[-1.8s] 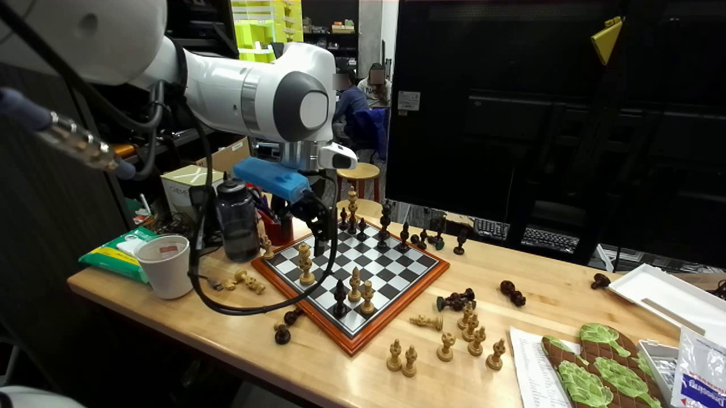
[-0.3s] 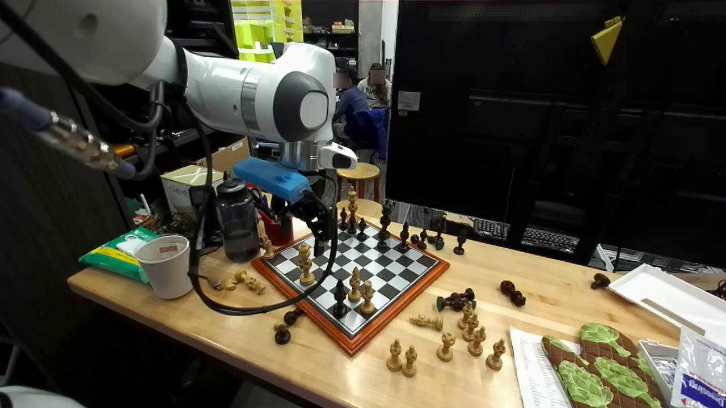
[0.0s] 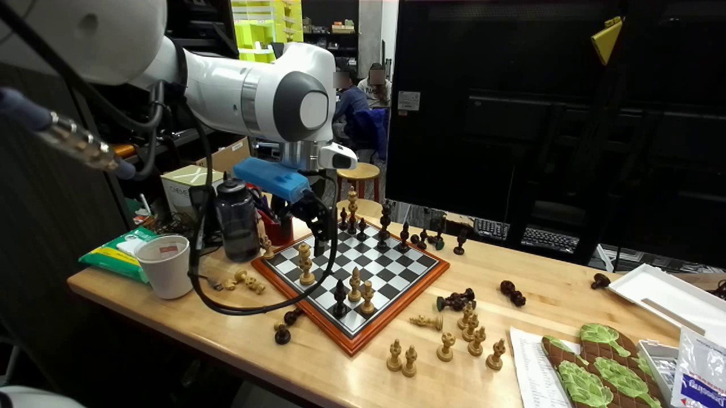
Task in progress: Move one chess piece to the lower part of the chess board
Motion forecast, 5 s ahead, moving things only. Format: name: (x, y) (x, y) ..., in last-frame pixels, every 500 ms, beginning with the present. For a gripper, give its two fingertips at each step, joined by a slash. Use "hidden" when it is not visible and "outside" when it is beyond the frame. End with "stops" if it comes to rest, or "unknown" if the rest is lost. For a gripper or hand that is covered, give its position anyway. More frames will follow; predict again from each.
gripper: (319, 256)/(288, 239) (319, 256)/(288, 239) (319, 256)/(288, 239) (327, 256)/(298, 239) (339, 255)/(308, 240) (337, 245)/(307, 232) (337, 246)/(308, 232) (348, 228)/(318, 220) (351, 207)/(321, 202) (354, 194)/(325, 191) (357, 193)/(329, 190)

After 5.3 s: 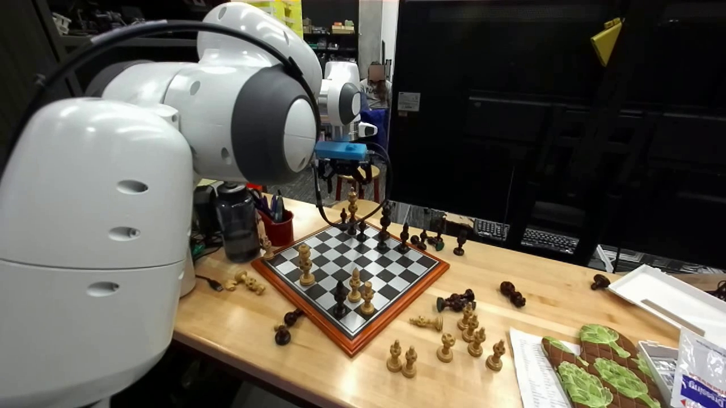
tall light wooden chess piece: (353, 205) (353, 205) (353, 205) (353, 205) (352, 205) (346, 186) (340, 164) (334, 165) (327, 190) (320, 217) (317, 219)
gripper: (360, 196)/(332, 193) (363, 201)/(335, 198) (364, 199)/(337, 196) (362, 201)/(341, 200) (356, 201)/(347, 201) (356, 185)/(347, 185) (345, 163)/(335, 163) (340, 161)/(330, 159) (331, 180)/(322, 178) (324, 211)/(314, 209) (322, 214)/(312, 211)

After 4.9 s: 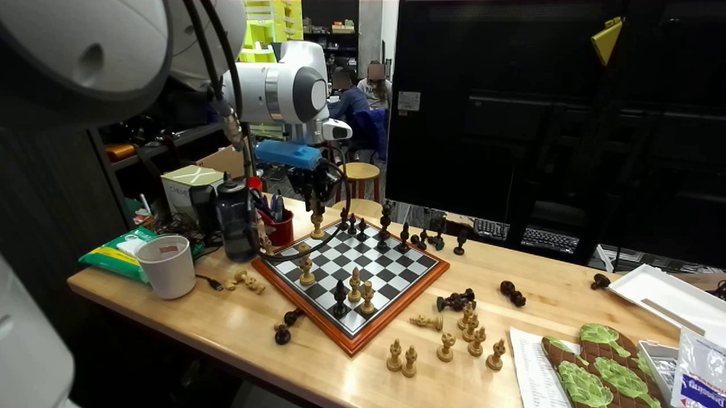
tall light wooden chess piece: (316, 219) (318, 220) (325, 225) (333, 230) (328, 241) (319, 254) (313, 265) (311, 268) (311, 271) stops
gripper: (321, 214)/(311, 212) (323, 214)/(313, 211) (329, 216)/(319, 213) (341, 224)/(331, 220) (328, 239)/(319, 233) (321, 253)/(312, 247) (319, 263)/(310, 257) (317, 266)/(308, 259) (316, 270)/(307, 263) stops

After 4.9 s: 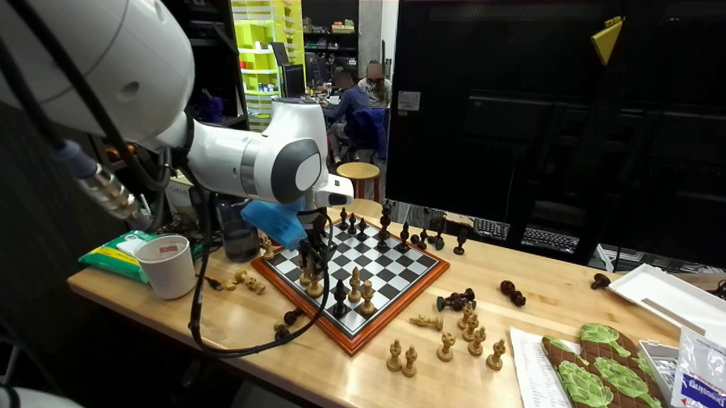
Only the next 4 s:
gripper: (318, 273)/(309, 267) (326, 273)/(306, 260) (333, 264)/(306, 247) (335, 258)/(309, 241) (338, 250)/(310, 235) (339, 238)/(311, 224) (340, 226)/(311, 213) (341, 215)/(312, 203) (349, 216)/(320, 204)

